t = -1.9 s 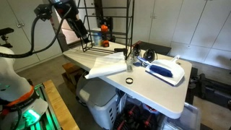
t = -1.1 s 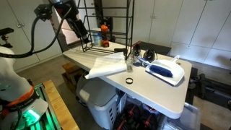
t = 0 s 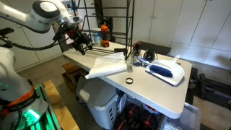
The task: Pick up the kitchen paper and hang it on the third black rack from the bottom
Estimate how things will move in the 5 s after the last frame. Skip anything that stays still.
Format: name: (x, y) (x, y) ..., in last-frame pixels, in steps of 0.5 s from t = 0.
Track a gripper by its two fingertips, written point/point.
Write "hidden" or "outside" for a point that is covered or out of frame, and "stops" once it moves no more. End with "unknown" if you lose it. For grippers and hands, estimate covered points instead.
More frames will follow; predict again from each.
gripper: (92, 50)/(85, 55) (95, 54)/(87, 60) (96, 55)/(88, 62) (96, 63)/(88, 69) (98, 62)/(91, 69) (100, 62)/(94, 69) (101, 61)/(96, 68) (100, 60)/(95, 67) (100, 60)/(95, 67) (100, 59)/(96, 66) (103, 56)/(98, 64)

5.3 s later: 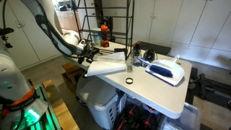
white kitchen paper: (108, 64) (108, 64) (108, 64) (108, 64) (108, 63) (108, 63) (108, 64) (107, 64) (97, 58) (94, 47) (94, 40)
gripper: (102, 54)/(98, 62) (103, 56)/(98, 63) (101, 55)/(96, 61) (102, 52)/(98, 59) (103, 51)/(100, 58) (103, 56)/(100, 59) (101, 59)/(101, 59) (98, 59)/(98, 59) (89, 45)/(89, 45) (87, 26)/(87, 26) (85, 18)/(85, 18)

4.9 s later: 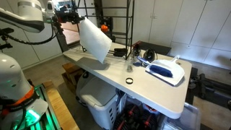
white kitchen paper: (95, 40) (92, 38) (83, 20) (80, 5) (86, 6) (92, 9) (97, 14) (98, 14) (98, 13) (101, 14) (102, 13)
gripper: (85, 18)/(85, 18) (84, 14)/(84, 14) outside outside outside outside outside outside outside outside outside

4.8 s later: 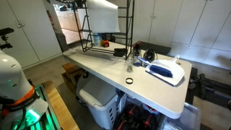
white kitchen paper: (102, 13) (102, 12) (102, 19) stops
gripper: outside outside outside outside/(89, 0) outside outside outside outside outside outside outside

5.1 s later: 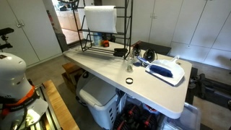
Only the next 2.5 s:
gripper: outside outside outside/(86, 4) outside outside outside

